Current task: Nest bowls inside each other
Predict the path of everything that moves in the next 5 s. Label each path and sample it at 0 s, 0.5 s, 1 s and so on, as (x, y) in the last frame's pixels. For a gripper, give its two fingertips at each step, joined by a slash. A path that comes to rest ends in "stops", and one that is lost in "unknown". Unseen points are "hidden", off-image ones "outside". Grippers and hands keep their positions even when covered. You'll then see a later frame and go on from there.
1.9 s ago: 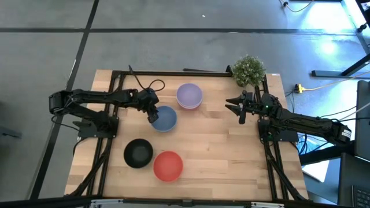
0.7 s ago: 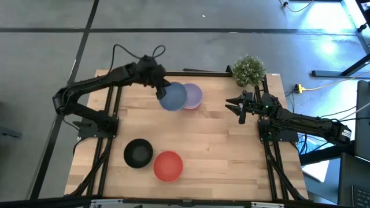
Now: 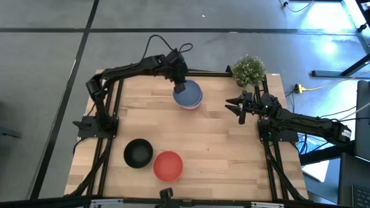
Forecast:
robot's left gripper: (186, 81)/(186, 81) (187, 81)/(187, 81) (189, 83)/(190, 85) (192, 80)/(193, 83) (189, 65)/(190, 69) (169, 79)/(170, 83) (153, 100)/(154, 103) (141, 126)/(140, 129) (138, 133)/(137, 136) (140, 135)/(140, 139) (139, 139)/(139, 142)

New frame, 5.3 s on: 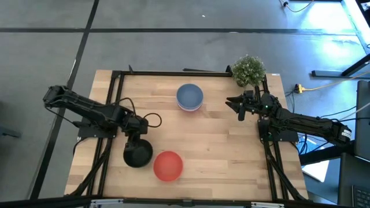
black bowl: (138, 153) (138, 154) (138, 154) (142, 147) (148, 136) (165, 110) (176, 103) (186, 96) (188, 95) stops
robot's left gripper: (140, 139)/(139, 143) (141, 139)/(140, 143) (140, 141)/(139, 141) (143, 137)/(143, 137) (148, 122)/(148, 122) (161, 96)/(161, 96) (176, 78)/(176, 78) (185, 80)/(185, 80) (185, 84)/(185, 84) (188, 82)/(188, 84) (189, 84)/(190, 87)

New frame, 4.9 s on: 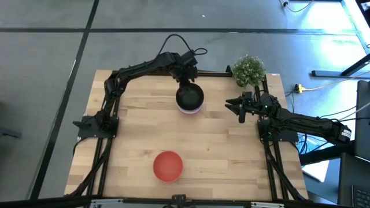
robot's left gripper: (189, 83)/(189, 87) (188, 86)/(188, 89) (189, 86)/(189, 91) (190, 86)/(190, 91) (193, 84)/(192, 89) (188, 84)/(188, 89) (176, 117)/(174, 122) (168, 129)/(167, 134) (167, 140)/(166, 145) (166, 147)/(166, 153) (168, 149)/(168, 154)

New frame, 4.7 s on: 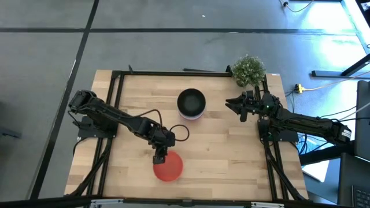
red bowl: (168, 166) (168, 166) (166, 165) (171, 141) (177, 118) (183, 107) (190, 103) stops
robot's left gripper: (168, 149)/(167, 154) (168, 149)/(168, 154) (168, 151)/(168, 151) (170, 142)/(170, 143) (174, 110)/(174, 110) (183, 87)/(183, 87) (191, 90)/(191, 90) (188, 90)/(188, 90) (187, 91)/(187, 91) (191, 89)/(191, 91) (192, 89)/(192, 91)

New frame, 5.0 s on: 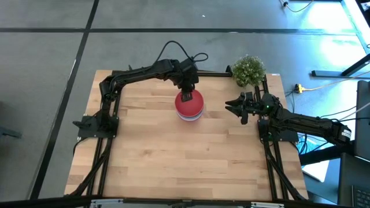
robot's left gripper: (192, 89)/(192, 91) (192, 89)/(192, 92) (193, 79)/(193, 83) (175, 63)/(175, 67) (156, 76)/(157, 80) (149, 92)/(150, 95) (147, 97)/(149, 100) (146, 100)/(148, 103) (146, 100)/(147, 102) (144, 97)/(146, 100) (144, 97)/(145, 99)
robot's right gripper: (225, 107)/(225, 103) (225, 107)/(225, 103) (225, 108)/(225, 103) (225, 107)/(225, 103) (226, 107)/(226, 102) (226, 105)/(226, 100) (226, 102)/(227, 98) (226, 100)/(228, 96) (227, 102)/(229, 99) (227, 100)/(230, 96) (228, 98)/(230, 95)

